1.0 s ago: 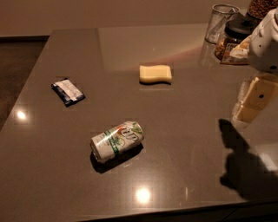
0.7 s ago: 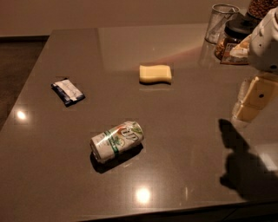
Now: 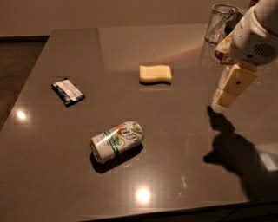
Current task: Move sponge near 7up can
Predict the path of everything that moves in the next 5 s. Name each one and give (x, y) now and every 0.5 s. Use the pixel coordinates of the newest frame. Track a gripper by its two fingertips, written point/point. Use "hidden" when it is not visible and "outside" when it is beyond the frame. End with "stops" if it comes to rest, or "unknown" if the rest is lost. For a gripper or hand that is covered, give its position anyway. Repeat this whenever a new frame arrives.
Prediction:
yellow sponge: (156, 74) (156, 74) (156, 74) (156, 74) (154, 74) (152, 75) (149, 75) (151, 78) (153, 81) (152, 99) (152, 111)
robot gripper: (215, 110)/(216, 49) (199, 100)/(203, 48) (183, 94)/(189, 49) (173, 91)/(181, 55) (166, 89)/(174, 61) (162, 87)/(168, 66) (158, 85)/(162, 71) (161, 87)/(164, 73) (165, 89)/(167, 76) (166, 107)/(167, 93) (166, 119)/(167, 104)

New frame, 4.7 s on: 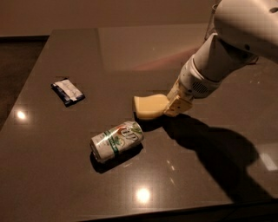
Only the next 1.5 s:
yellow sponge: (152, 107) (152, 114) (152, 118) (152, 120)
robot gripper: (166, 114)/(167, 99) (166, 121)/(167, 106) (165, 129)/(166, 106) (164, 134)/(166, 104)

